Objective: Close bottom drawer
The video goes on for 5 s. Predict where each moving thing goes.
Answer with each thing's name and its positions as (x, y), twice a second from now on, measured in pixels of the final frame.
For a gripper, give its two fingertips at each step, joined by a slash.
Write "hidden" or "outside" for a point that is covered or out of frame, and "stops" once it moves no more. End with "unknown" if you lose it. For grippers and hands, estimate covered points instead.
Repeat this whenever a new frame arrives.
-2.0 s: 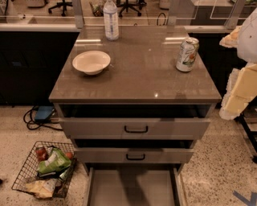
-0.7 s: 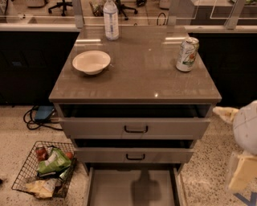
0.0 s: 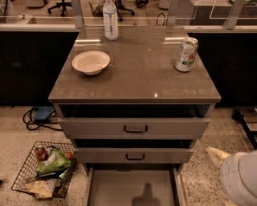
robot gripper: (208, 149)/(224, 202) (202, 154)/(217, 204) (196, 159)/(211, 204) (183, 171)/(196, 204) (171, 185)/(180, 204) (165, 190)/(174, 204) (159, 192)/(167, 204) (162, 194)/(169, 204) (168, 200)/(175, 204) (167, 204)/(173, 204) outside

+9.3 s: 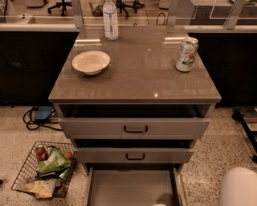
gray drawer with black handle: (133, 192) (133, 191) (133, 190) (133, 189) (133, 188) (133, 185) (133, 183) (133, 181) (133, 179) (133, 177) (133, 177)
robot gripper: outside outside outside outside (144, 204)/(146, 204) (144, 198)/(145, 204) (144, 194)/(145, 203) (143, 188)/(145, 196) (143, 185)/(144, 192) (143, 182)/(144, 190) (143, 181)/(144, 188)

